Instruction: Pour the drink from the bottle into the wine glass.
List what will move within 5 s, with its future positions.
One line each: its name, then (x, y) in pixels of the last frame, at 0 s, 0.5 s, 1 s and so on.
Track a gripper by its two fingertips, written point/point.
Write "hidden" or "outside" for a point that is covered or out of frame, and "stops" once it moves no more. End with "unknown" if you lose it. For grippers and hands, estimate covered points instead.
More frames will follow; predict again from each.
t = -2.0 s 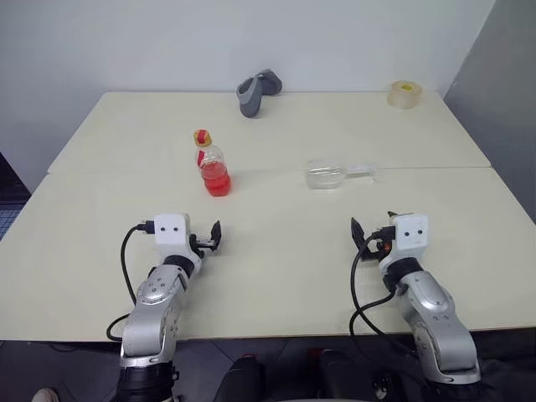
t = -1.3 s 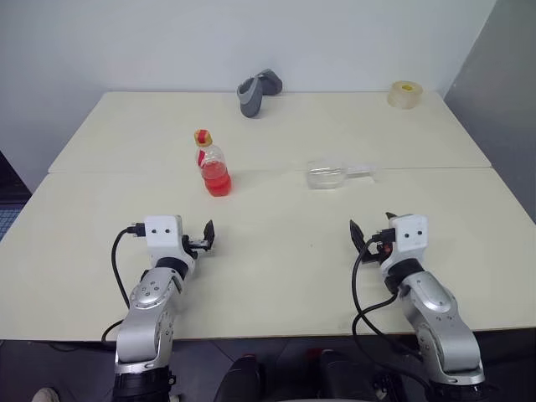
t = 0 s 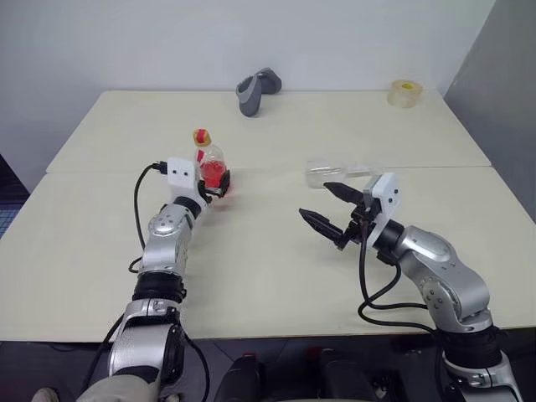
plastic bottle of red drink: (213, 168) (213, 168) (214, 168) (265, 177) (281, 185) (282, 188) (282, 187) (283, 185) (284, 185) (280, 189) (274, 193)
yellow bottle cap with red stripe: (202, 137) (202, 137) (204, 137) (264, 147) (282, 154) (283, 157) (283, 157) (284, 153) (285, 153) (279, 155) (272, 158)
left gripper: (191, 168)/(229, 170) (197, 159)/(234, 162) (199, 156)/(228, 157) (259, 162)/(281, 177) (281, 172)/(300, 187) (285, 173)/(303, 187) (285, 172)/(302, 186) (284, 170)/(302, 185) (286, 170)/(304, 184) (284, 173)/(301, 189) (283, 178)/(298, 195)
right gripper: (299, 209)/(323, 183) (300, 204)/(326, 180) (301, 199)/(327, 174) (273, 166)/(299, 142) (268, 158)/(290, 139) (275, 151)/(281, 144) (269, 157)/(277, 148) (265, 161)/(286, 140) (269, 154)/(282, 142) (267, 159)/(276, 143) (264, 169)/(273, 142)

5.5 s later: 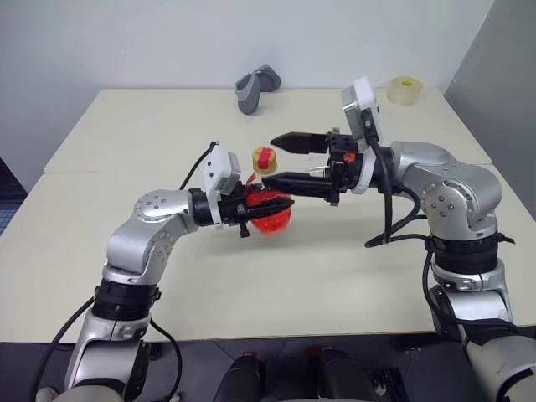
plastic bottle of red drink: (269, 198) (279, 188) (278, 190) (277, 190) (276, 191) (277, 190) (277, 190) (274, 196) (257, 219) (250, 209) (273, 183)
yellow bottle cap with red stripe: (265, 160) (277, 152) (277, 155) (276, 154) (275, 154) (275, 153) (275, 153) (273, 162) (251, 179) (242, 170) (267, 143)
left gripper: (282, 182)/(295, 202) (289, 174)/(303, 192) (288, 175)/(302, 193) (288, 176)/(302, 194) (287, 178)/(301, 195) (288, 177)/(302, 194) (289, 177)/(302, 194) (287, 184)/(298, 203) (275, 203)/(288, 224) (266, 194)/(279, 212) (283, 169)/(298, 183)
right gripper: (261, 180)/(270, 142) (243, 151)/(265, 116) (246, 160)/(267, 130) (251, 161)/(271, 137) (257, 162)/(276, 144) (253, 157)/(270, 135) (254, 152)/(264, 135) (254, 165)/(258, 150) (230, 196)/(220, 169) (262, 195)/(256, 154) (249, 146)/(271, 114)

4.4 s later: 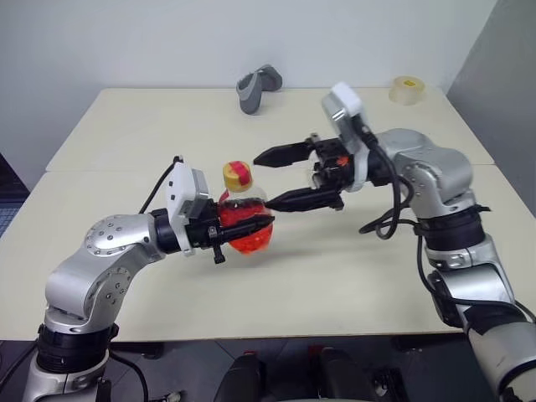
plastic bottle of red drink: (245, 214) (268, 188) (277, 181) (272, 184) (271, 181) (273, 180) (273, 182) (274, 181) (273, 180) (209, 167) (171, 171)
yellow bottle cap with red stripe: (237, 175) (262, 148) (274, 141) (268, 146) (267, 142) (269, 141) (271, 144) (326, 217) (319, 243) stops
left gripper: (262, 199)/(275, 218) (280, 174)/(294, 189) (287, 168)/(303, 182) (282, 171)/(296, 185) (284, 169)/(296, 182) (286, 169)/(299, 182) (288, 171)/(298, 185) (289, 170)/(300, 183) (288, 169)/(299, 182) (205, 155)/(228, 162) (155, 158)/(183, 160)
right gripper: (265, 204)/(253, 162) (251, 156)/(268, 122) (246, 135)/(272, 105) (278, 151)/(299, 116) (275, 157)/(296, 126) (262, 146)/(284, 114) (300, 151)/(322, 122) (291, 160)/(310, 131) (288, 163)/(308, 133) (270, 186)/(289, 151) (259, 196)/(282, 164)

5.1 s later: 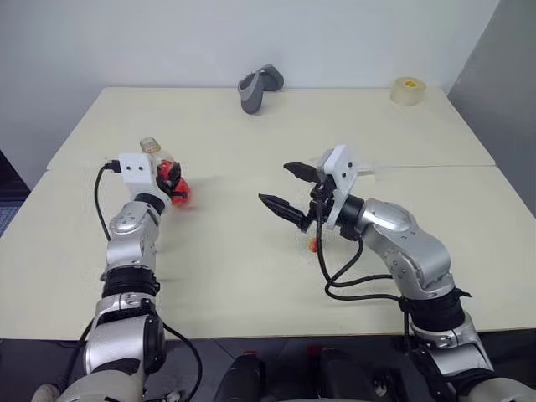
plastic bottle of red drink: (168, 174) (188, 175) (181, 178) (180, 178) (179, 178) (179, 177) (178, 177) stops
clear wine glass: (338, 173) (338, 173) (338, 173) (338, 173) (337, 172) (336, 172) (335, 171) (334, 171) (331, 167) (326, 160) (322, 152)
left gripper: (152, 161)/(179, 162) (173, 162)/(202, 165) (167, 183)/(209, 185) (202, 189)/(235, 202) (237, 196)/(261, 219) (261, 199)/(279, 227) (262, 197)/(280, 225) (262, 195)/(281, 223) (256, 193)/(277, 220) (250, 191)/(272, 217) (243, 190)/(266, 215)
right gripper: (258, 195)/(283, 165) (260, 193)/(286, 165) (260, 191)/(287, 162) (297, 188)/(318, 158) (335, 185)/(348, 153) (353, 184)/(363, 152) (350, 181)/(360, 151) (347, 179)/(357, 149) (345, 171)/(351, 152) (342, 164)/(346, 151) (338, 157)/(340, 151)

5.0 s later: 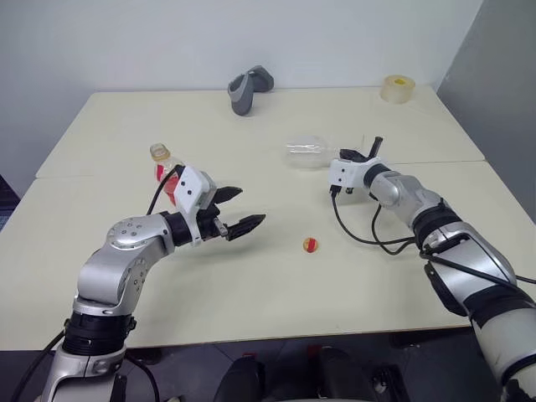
plastic bottle of red drink: (173, 178) (173, 178) (173, 178) (173, 178) (177, 177) (175, 178) (172, 179) (169, 180) (183, 176) stops
clear wine glass: (322, 152) (319, 167) (319, 182) (322, 179) (323, 177) (315, 174) (305, 171) (295, 168) (255, 152) (259, 159) (279, 182)
left gripper: (243, 190)/(266, 215) (243, 190)/(266, 216) (243, 191)/(266, 216) (245, 190)/(267, 215) (247, 184)/(270, 209) (238, 189)/(262, 212) (227, 195)/(253, 217) (215, 201)/(244, 221) (175, 245)/(210, 256) (174, 239)/(212, 250) (185, 243)/(221, 255)
right gripper: (338, 157)/(340, 151) (337, 170)/(339, 165) (339, 185)/(340, 181) (343, 198)/(350, 166) (319, 189)/(325, 159) (317, 181)/(323, 158) (313, 174)/(317, 159) (310, 168)/(312, 160) (256, 179)/(262, 175) (260, 185)/(265, 181) (274, 203)/(280, 199)

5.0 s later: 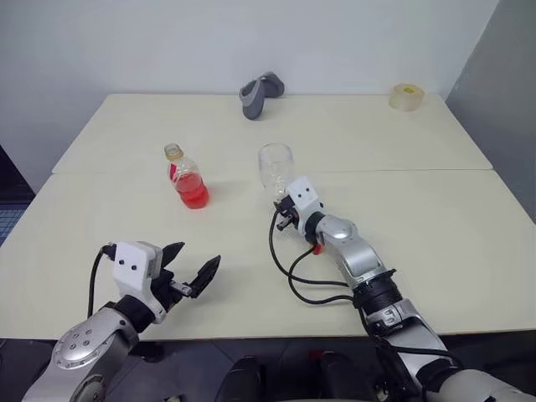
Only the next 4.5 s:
plastic bottle of red drink: (187, 178) (182, 180) (181, 180) (181, 180) (181, 180) (181, 179) (182, 178) (181, 178) (180, 176) (195, 144)
clear wine glass: (279, 182) (274, 173) (270, 172) (271, 173) (270, 173) (270, 173) (271, 173) (271, 173) (271, 172) (276, 169)
left gripper: (185, 243)/(221, 255) (184, 240)/(220, 251) (185, 235)/(221, 248) (189, 229)/(224, 241) (159, 211)/(198, 219) (157, 194)/(193, 202) (154, 178)/(188, 185) (167, 168)/(203, 175) (174, 165)/(200, 172) (191, 132)/(214, 142)
right gripper: (274, 203)/(280, 199) (266, 196)/(272, 191) (262, 193)/(269, 189) (245, 193)/(274, 176) (285, 220)/(307, 198) (276, 225)/(296, 196) (266, 229)/(286, 195) (265, 228)/(286, 195) (265, 224)/(288, 193) (272, 220)/(294, 189)

